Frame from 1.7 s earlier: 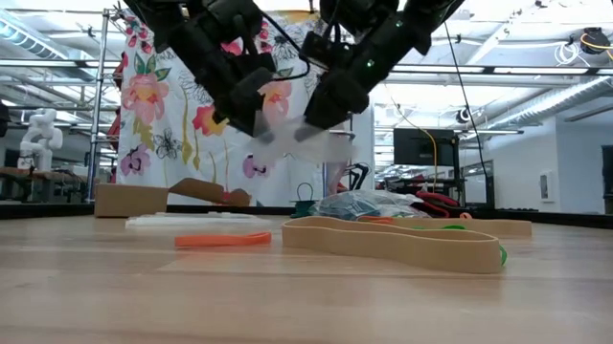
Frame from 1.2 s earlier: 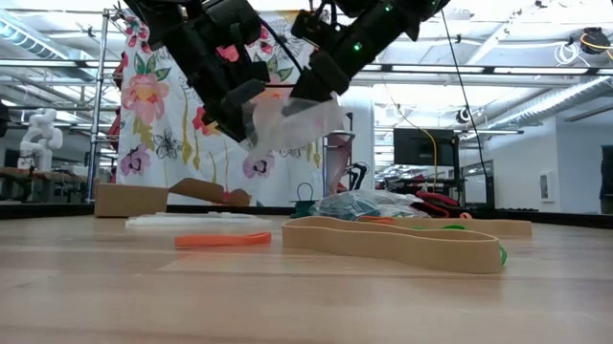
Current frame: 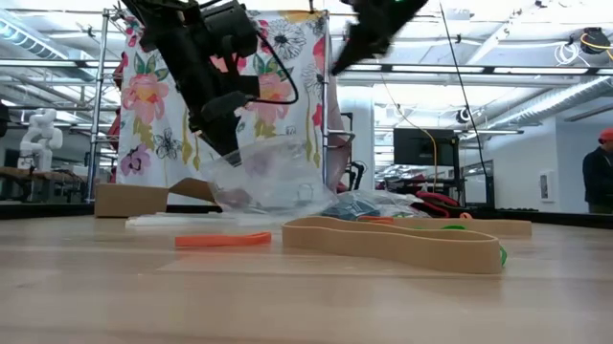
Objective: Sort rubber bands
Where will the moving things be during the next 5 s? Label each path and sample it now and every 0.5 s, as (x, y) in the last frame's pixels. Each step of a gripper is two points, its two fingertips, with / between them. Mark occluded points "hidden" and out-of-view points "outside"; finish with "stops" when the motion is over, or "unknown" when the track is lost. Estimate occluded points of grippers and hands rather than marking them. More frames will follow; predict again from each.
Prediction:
clear plastic zip bag: (268, 178) (269, 173) (269, 169) (270, 164) (276, 168) (281, 171) (285, 175) (281, 175) (277, 172) (280, 172) (289, 172)
orange rubber band: (378, 220) (378, 220) (378, 220) (378, 220) (342, 195) (305, 170) (281, 156) (290, 158) (290, 159) (289, 162) (295, 156)
robot's left gripper: (238, 164)/(238, 164) (231, 155)/(231, 155) (227, 149)/(228, 149) (239, 145)/(240, 145) (242, 159)/(243, 159) (270, 156)/(270, 155) (266, 159)/(266, 159) (274, 150)/(274, 149) (278, 142)/(279, 142) (277, 143)/(277, 143) (271, 150)/(271, 149)
robot's right gripper: (331, 74)/(335, 75) (411, 161)/(416, 164) (396, 211)/(403, 211) (394, 227)/(397, 226) (338, 125)/(338, 125) (285, 116)/(285, 116) (286, 153)/(286, 153) (291, 158)/(291, 158) (284, 148)/(285, 148) (294, 142)/(299, 142) (398, 144)/(404, 142)

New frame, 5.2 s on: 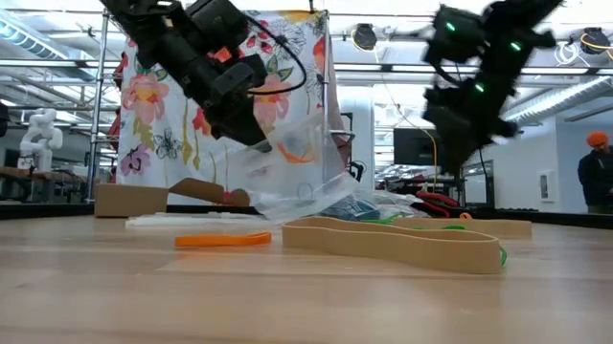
clear plastic zip bag: (292, 170) (294, 167) (294, 167) (294, 165) (291, 167) (285, 166) (279, 165) (271, 166) (258, 168) (245, 171) (235, 173)
orange rubber band: (295, 154) (294, 149) (295, 149) (296, 147) (292, 153) (294, 158) (295, 163) (287, 164) (266, 160) (244, 156) (233, 155)
orange rubber band: (466, 218) (455, 218) (391, 160) (295, 113) (264, 127) (274, 138) (284, 148) (283, 157) (266, 161) (250, 166) (241, 171)
orange rubber band: (223, 240) (223, 240) (223, 240) (223, 240) (223, 240) (223, 240) (223, 240) (223, 240) (223, 240) (223, 240) (229, 227)
robot's left gripper: (270, 150)/(270, 150) (268, 148)/(268, 148) (268, 146)/(268, 145) (270, 143)/(271, 142) (266, 148)/(267, 147) (277, 126)/(277, 125) (281, 116)/(281, 115) (261, 146)/(262, 145) (253, 152)/(253, 152) (228, 159)/(228, 159) (205, 142)/(205, 141)
robot's right gripper: (442, 175)/(450, 174) (457, 227)/(467, 226) (387, 155)/(387, 155) (302, 102)/(302, 102) (267, 118)/(267, 118) (280, 131)/(280, 131) (279, 136)/(279, 136) (283, 114)/(285, 115) (275, 129)/(273, 132) (250, 165)/(248, 166) (240, 242)/(239, 236)

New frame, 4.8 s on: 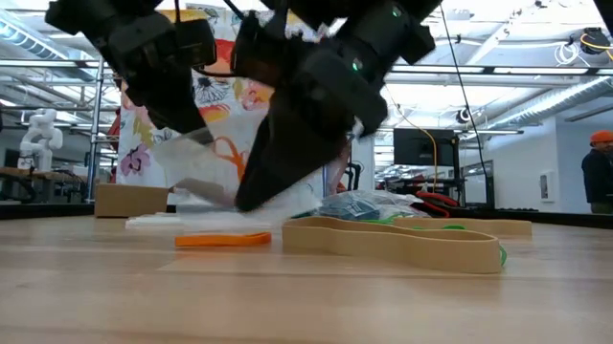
clear plastic zip bag: (238, 173) (231, 173) (224, 172) (221, 171) (234, 168) (246, 170) (255, 169) (257, 168) (272, 167) (280, 165) (277, 165)
orange rubber band: (231, 153) (235, 159) (240, 166) (244, 170) (251, 163) (264, 152) (268, 145) (268, 145) (278, 147) (286, 145) (285, 145)
orange rubber band: (240, 169) (241, 175) (242, 181) (243, 183) (250, 176) (267, 176) (284, 173) (286, 172) (295, 171) stops
orange rubber band: (223, 240) (238, 209) (253, 178) (264, 152) (261, 154) (265, 161) (272, 158) (272, 158) (283, 159) (291, 156) (289, 158)
orange rubber band: hidden hidden hidden hidden hidden hidden hidden hidden (328, 172) (271, 107) (263, 107)
robot's left gripper: (212, 145)/(212, 144) (208, 132)/(208, 131) (225, 157)/(225, 156) (242, 133)/(243, 132) (248, 126)/(248, 125) (237, 141)/(237, 141) (235, 136)/(235, 135) (230, 134)/(230, 133) (246, 153)/(246, 152) (255, 141)/(255, 140) (256, 140)/(256, 139)
robot's right gripper: (240, 207)/(239, 204) (246, 212)/(246, 212) (227, 98)/(227, 98) (266, 149)/(266, 149) (257, 144)/(257, 144) (281, 104)/(284, 111) (345, 144)/(345, 145) (361, 257)/(362, 253) (350, 148)/(350, 148) (265, 88)/(265, 88) (279, 107)/(279, 107)

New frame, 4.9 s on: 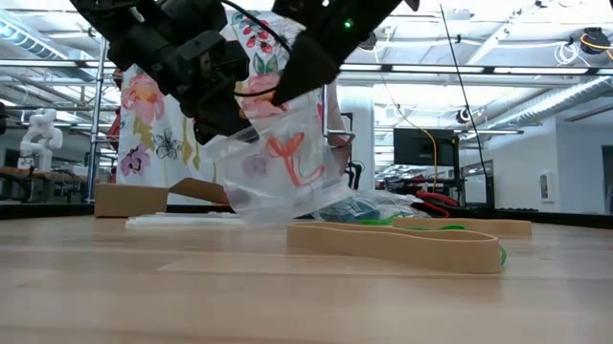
clear plastic zip bag: (278, 165) (273, 162) (269, 158) (266, 156) (264, 154) (264, 157) (259, 167) (261, 166) (270, 165) (269, 170) (267, 175)
orange rubber band: (285, 145) (285, 145) (285, 144) (281, 145) (276, 146) (280, 148) (282, 153) (282, 151) (289, 148) (285, 153) (281, 158)
orange rubber band: (301, 169) (292, 170) (283, 171) (277, 170) (270, 168) (275, 172) (275, 177) (277, 175) (294, 173) (292, 179) (290, 184)
orange rubber band: (290, 158) (287, 157) (283, 157) (279, 156) (274, 156) (277, 158) (275, 162) (276, 161) (286, 159) (283, 164) (280, 169)
orange rubber band: (262, 107) (264, 109) (265, 111) (270, 113) (275, 114) (277, 118) (273, 125) (272, 128) (270, 130) (266, 135) (262, 140)
robot's left gripper: (256, 140)/(256, 139) (260, 136)/(260, 135) (266, 124)/(266, 123) (270, 112)/(270, 111) (271, 116)/(271, 115) (270, 116)/(270, 115) (264, 124)/(264, 123) (264, 127)/(264, 126) (271, 117)/(271, 116) (258, 139)/(258, 138) (252, 145)/(253, 144)
robot's right gripper: (274, 102)/(274, 102) (275, 103)/(275, 103) (278, 116)/(278, 116) (309, 142)/(309, 142) (309, 143)/(309, 143) (281, 122)/(281, 122) (287, 127)/(288, 128) (276, 118)/(278, 119) (283, 124)/(284, 125) (292, 86)/(292, 87) (349, 131)/(349, 131)

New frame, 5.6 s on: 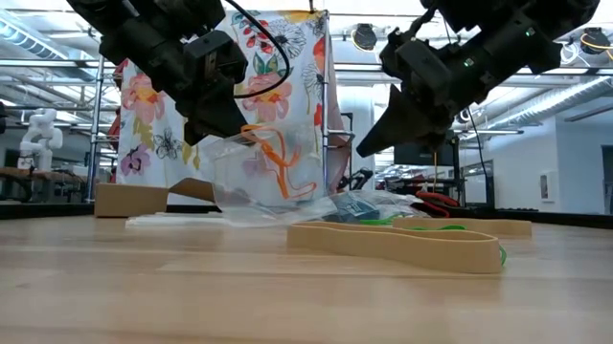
clear plastic zip bag: (269, 174) (283, 164) (278, 165) (265, 172) (267, 171) (260, 174) (249, 173) (253, 173) (261, 175) (274, 174) (279, 168)
orange rubber band: (282, 157) (293, 141) (290, 144) (281, 154) (280, 154) (278, 159) (269, 166) (273, 170) (279, 179) (290, 179) (296, 170)
orange rubber band: (292, 183) (305, 166) (303, 171) (291, 184) (293, 185) (281, 188) (270, 195) (277, 188) (287, 199) (300, 199) (306, 192)
orange rubber band: (282, 168) (294, 153) (291, 157) (279, 168) (280, 169) (272, 171) (263, 176) (271, 178) (279, 189) (290, 189) (295, 182)
orange rubber band: (263, 140) (275, 125) (270, 125) (262, 131) (261, 132) (263, 135) (265, 146) (270, 163) (273, 174) (281, 173) (283, 164)
robot's left gripper: (254, 143)/(254, 143) (266, 129)/(266, 129) (262, 126)/(262, 125) (251, 137)/(252, 136) (251, 138)/(251, 136) (251, 137)/(251, 136) (251, 129)/(251, 128) (258, 131)/(258, 130) (264, 131)/(264, 128) (264, 108)/(266, 98) (221, 122)/(223, 113)
robot's right gripper: (357, 152)/(358, 153) (332, 114)/(332, 116) (296, 94)/(295, 93) (279, 126)/(276, 122) (270, 115)/(268, 112) (280, 128)/(279, 125) (289, 135)/(287, 133) (281, 129)/(281, 129) (282, 130)/(282, 130) (293, 139)/(293, 139) (298, 113)/(298, 113)

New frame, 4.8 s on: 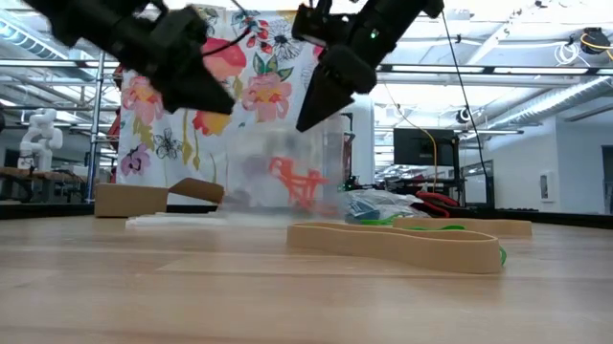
clear plastic zip bag: (283, 173) (275, 161) (272, 160) (268, 161) (264, 164) (263, 165) (260, 167) (255, 169) (246, 168) (239, 164) (233, 160)
orange rubber band: (298, 178) (294, 160) (289, 157) (287, 161) (284, 167) (282, 170) (276, 176) (264, 182) (247, 185) (240, 183) (237, 183)
orange rubber band: (308, 198) (302, 183) (300, 182) (298, 185) (295, 191) (292, 194) (283, 199) (270, 202) (253, 200) (243, 197) (238, 196)
orange rubber band: (297, 187) (292, 173) (286, 170) (284, 174) (281, 181) (278, 183) (270, 187) (260, 191) (246, 191) (237, 189) (234, 189)
orange rubber band: (285, 171) (279, 154) (273, 151) (272, 156) (271, 161) (270, 164) (265, 169) (254, 175) (241, 177) (235, 174) (237, 173)
robot's left gripper: (234, 109)/(237, 101) (220, 128)/(222, 120) (228, 123)/(228, 115) (228, 121)/(228, 121) (228, 124)/(228, 124) (229, 121)/(229, 121) (228, 122)/(228, 122) (229, 120)/(229, 120) (230, 118)/(230, 118) (231, 104)/(231, 104) (230, 95)/(230, 95)
robot's right gripper: (298, 128)/(298, 128) (293, 106)/(293, 106) (290, 103)/(290, 103) (290, 103)/(290, 103) (255, 70)/(260, 74) (213, 84)/(218, 86) (221, 102)/(225, 103) (226, 106)/(226, 106) (240, 117)/(241, 117) (279, 151)/(279, 152) (297, 161)/(297, 161)

